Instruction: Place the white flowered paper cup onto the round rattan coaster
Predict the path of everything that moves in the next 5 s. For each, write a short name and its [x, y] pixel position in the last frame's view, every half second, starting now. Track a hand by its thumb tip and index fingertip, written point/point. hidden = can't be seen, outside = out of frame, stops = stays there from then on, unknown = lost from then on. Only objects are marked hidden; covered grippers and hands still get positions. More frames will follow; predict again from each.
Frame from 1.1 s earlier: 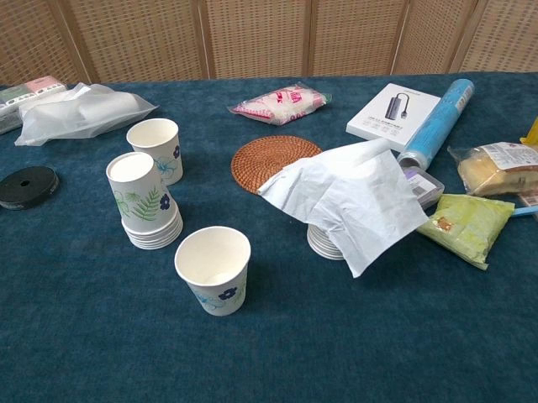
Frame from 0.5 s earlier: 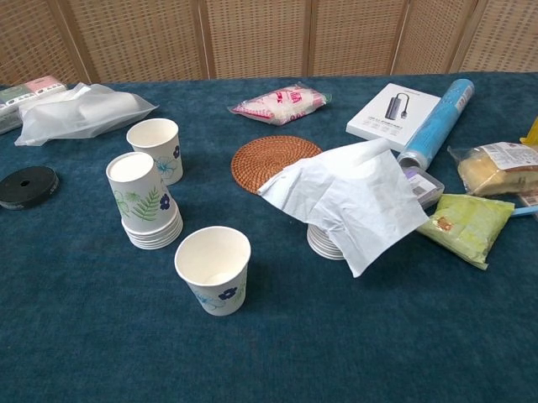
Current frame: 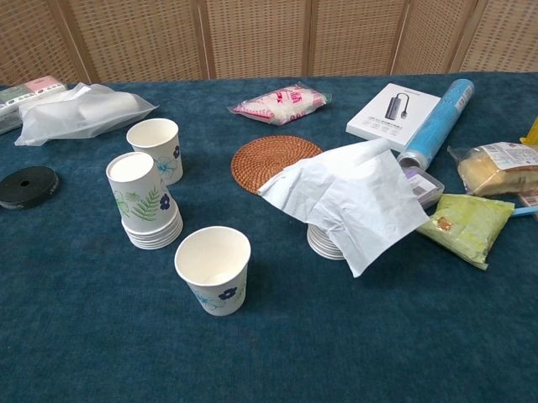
white flowered paper cup: [214, 269] [214, 269] [214, 269] [214, 269] [214, 269] [210, 272] [199, 257] [189, 195] [190, 121] [219, 111] [257, 122]
five-fingered robot hand: outside [23, 196]/[58, 94] [110, 254]/[182, 159] [168, 293]/[239, 199] [191, 318]/[259, 228] [203, 316]/[261, 251] [205, 285]/[247, 241] [199, 215]/[235, 174] [200, 127]/[231, 93] [228, 113]/[250, 87] [267, 124]/[282, 102]

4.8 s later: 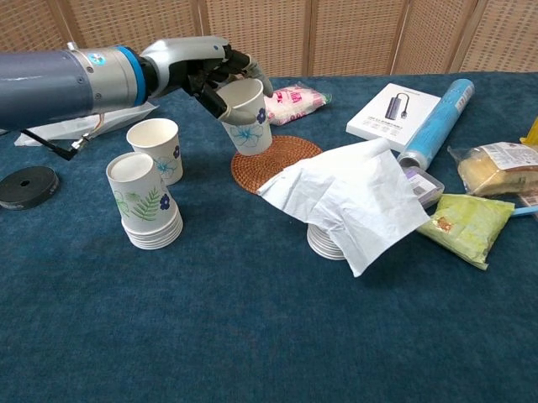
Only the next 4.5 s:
white flowered paper cup: [245, 117] [271, 129] [278, 139] [277, 139] [282, 144] [285, 145] stops
five-fingered robot hand: [255, 118]/[271, 95] [283, 131]/[296, 110] [298, 139]/[311, 119] [300, 132]/[313, 112] [306, 138]/[325, 91] [307, 94]/[321, 46] [274, 52]/[266, 9] [117, 68]/[139, 0] outside outside

